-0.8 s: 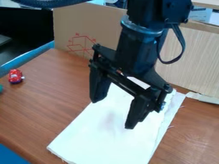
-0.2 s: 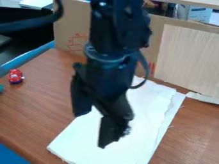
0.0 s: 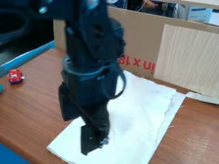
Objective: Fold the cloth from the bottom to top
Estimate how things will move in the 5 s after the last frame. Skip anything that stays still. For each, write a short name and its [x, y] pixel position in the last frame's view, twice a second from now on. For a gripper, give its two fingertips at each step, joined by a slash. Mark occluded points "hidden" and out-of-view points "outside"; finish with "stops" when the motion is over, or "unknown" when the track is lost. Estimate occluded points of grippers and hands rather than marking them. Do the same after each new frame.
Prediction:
white cloth: [122, 125] [122, 125] [122, 125] [122, 125] [122, 125] [122, 125] [122, 125] [122, 125] [121, 123] [120, 121] [130, 117]
black robot gripper: [67, 120]/[85, 154] [65, 141]/[72, 160] [63, 153]/[64, 163] outside outside outside outside outside outside [84, 143]/[86, 147] [108, 123]/[111, 125]

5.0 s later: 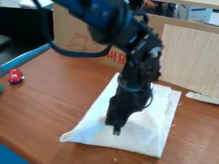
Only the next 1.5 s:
white cloth: [130, 117] [133, 111] [136, 102] [139, 96]
black robot gripper: [108, 123]/[111, 125] [121, 101]/[125, 103] [132, 83]/[135, 85] [141, 74]/[144, 76]

